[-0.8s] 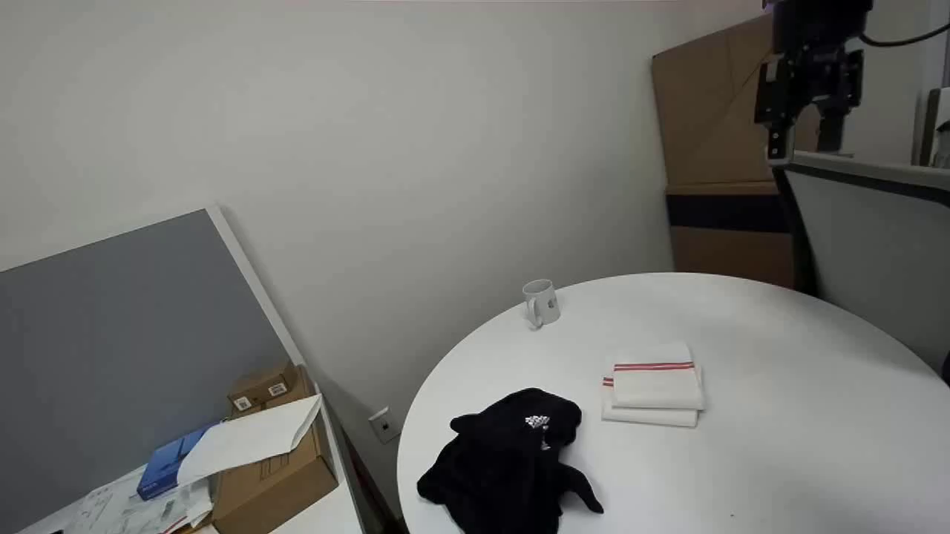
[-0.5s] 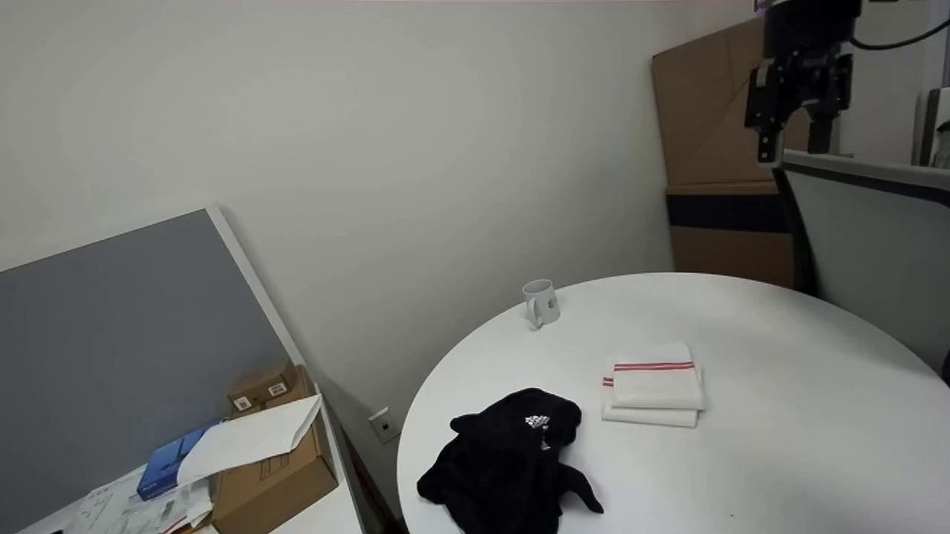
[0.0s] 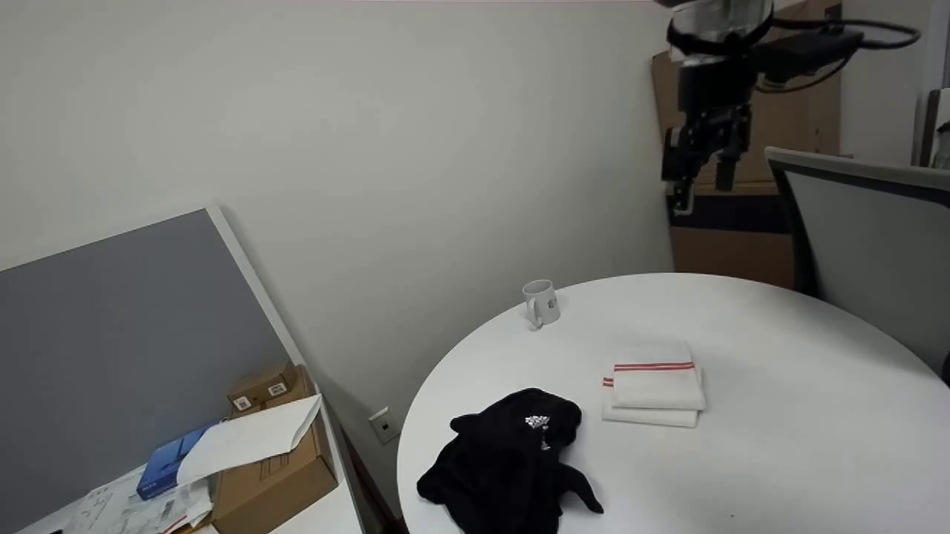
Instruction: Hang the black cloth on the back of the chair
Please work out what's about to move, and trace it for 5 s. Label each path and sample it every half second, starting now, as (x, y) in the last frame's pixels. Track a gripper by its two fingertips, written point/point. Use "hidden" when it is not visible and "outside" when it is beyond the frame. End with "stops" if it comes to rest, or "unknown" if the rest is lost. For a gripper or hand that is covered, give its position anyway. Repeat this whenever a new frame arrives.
black cloth: (508, 464) (508, 464) (508, 464) (508, 464) (508, 464) (508, 464) (508, 464) (507, 463) (510, 451) (538, 379) (581, 272)
gripper: (723, 190)/(685, 212) (636, 281)/(613, 317) (576, 348)/(577, 403) (554, 389)/(574, 445) (516, 421)/(549, 467) (487, 421)/(515, 469) (492, 405)/(510, 450) (496, 423)/(501, 440) (508, 399)/(508, 401) (536, 299)/(536, 301) (556, 170)/(555, 171)

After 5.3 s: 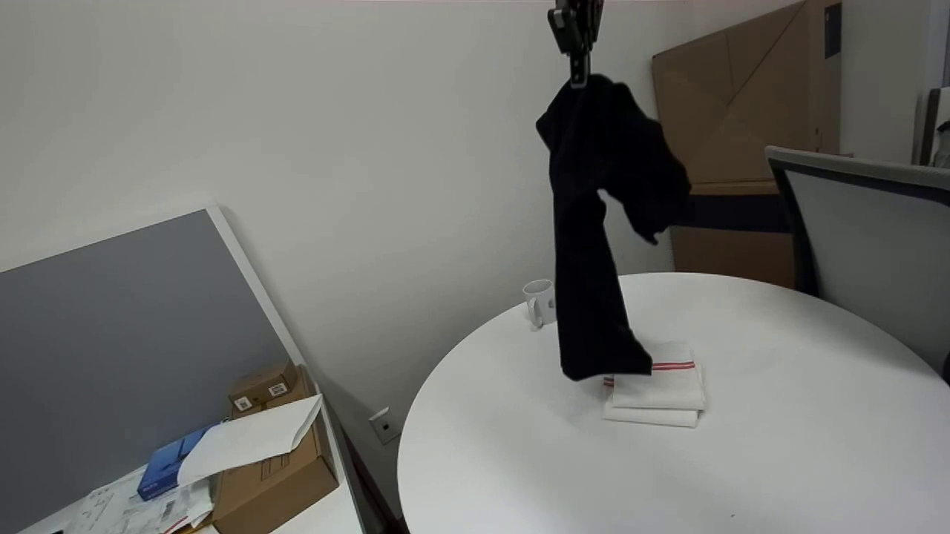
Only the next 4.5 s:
black cloth: (604, 215) (672, 170) (741, 125) (813, 98) (836, 110) (782, 227) stops
gripper: (583, 86)/(582, 86) outside outside outside outside outside/(841, 6) (787, 1)/(750, 25) (700, 102)/(664, 121) (668, 171)/(627, 189) (668, 203)/(625, 222)

